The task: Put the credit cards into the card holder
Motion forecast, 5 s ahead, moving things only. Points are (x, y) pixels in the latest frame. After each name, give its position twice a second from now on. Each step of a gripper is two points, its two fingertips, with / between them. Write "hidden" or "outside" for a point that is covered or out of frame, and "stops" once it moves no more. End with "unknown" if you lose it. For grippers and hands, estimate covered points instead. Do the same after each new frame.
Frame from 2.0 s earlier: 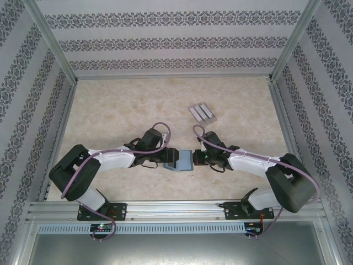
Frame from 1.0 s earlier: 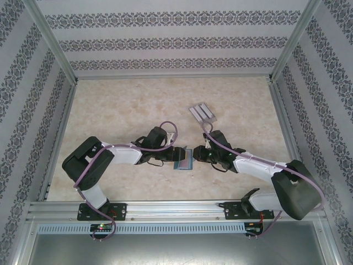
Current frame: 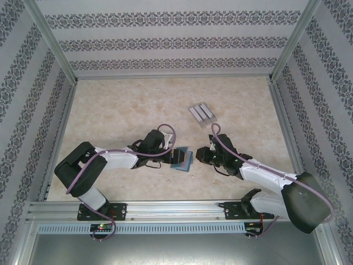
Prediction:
robot's left gripper: (175, 156)/(185, 158) (171, 157)/(177, 157) (171, 156)/(177, 157) (171, 156)/(178, 156) (172, 156)/(178, 156) (172, 156)/(178, 156) (172, 156)/(178, 155) (172, 156)/(178, 156) (174, 158)/(178, 157) stops
robot's right gripper: (196, 154)/(198, 154) (189, 156)/(195, 158) (184, 159)/(192, 160) (189, 157)/(194, 158) (190, 157)/(195, 157) (191, 157)/(195, 157) (192, 156)/(194, 156) (192, 155)/(192, 155) (188, 158)/(189, 158) (184, 157)/(184, 157) (180, 158)/(181, 158)

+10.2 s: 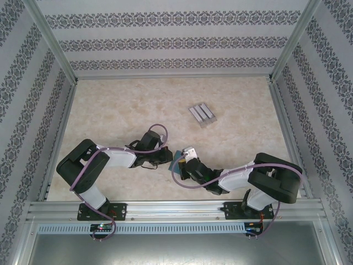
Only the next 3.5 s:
robot's left gripper: (172, 158)/(172, 158) (154, 148)/(158, 146) (111, 135)/(132, 129) (108, 133)/(130, 135) (100, 130)/(120, 130) (101, 125)/(120, 124) stops
robot's right gripper: (181, 163)/(181, 162) (176, 159)/(181, 156) (187, 129)/(207, 119) (222, 126)/(242, 124) (228, 126)/(247, 125) (230, 120)/(248, 120) stops

